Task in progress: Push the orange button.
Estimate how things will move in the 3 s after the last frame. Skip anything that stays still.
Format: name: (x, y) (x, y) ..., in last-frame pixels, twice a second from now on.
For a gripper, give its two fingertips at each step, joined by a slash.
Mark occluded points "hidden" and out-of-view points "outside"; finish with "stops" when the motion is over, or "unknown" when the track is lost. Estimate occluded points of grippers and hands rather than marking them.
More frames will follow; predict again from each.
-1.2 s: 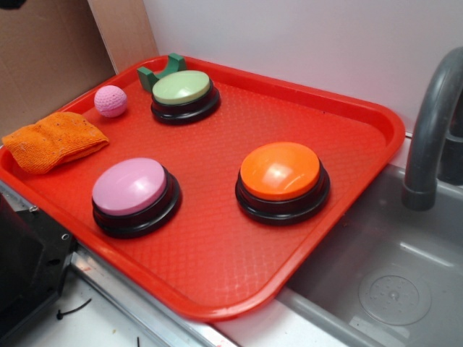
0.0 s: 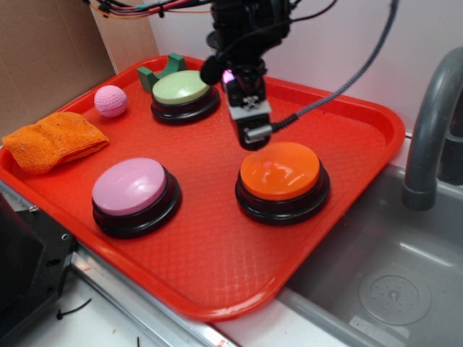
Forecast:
robot's right gripper: (246, 98)/(260, 140) (276, 140)/(287, 183) (279, 141)/(288, 184) (261, 115)/(271, 157) (232, 87)/(244, 128) (214, 66)/(229, 103) (204, 49)/(220, 88)

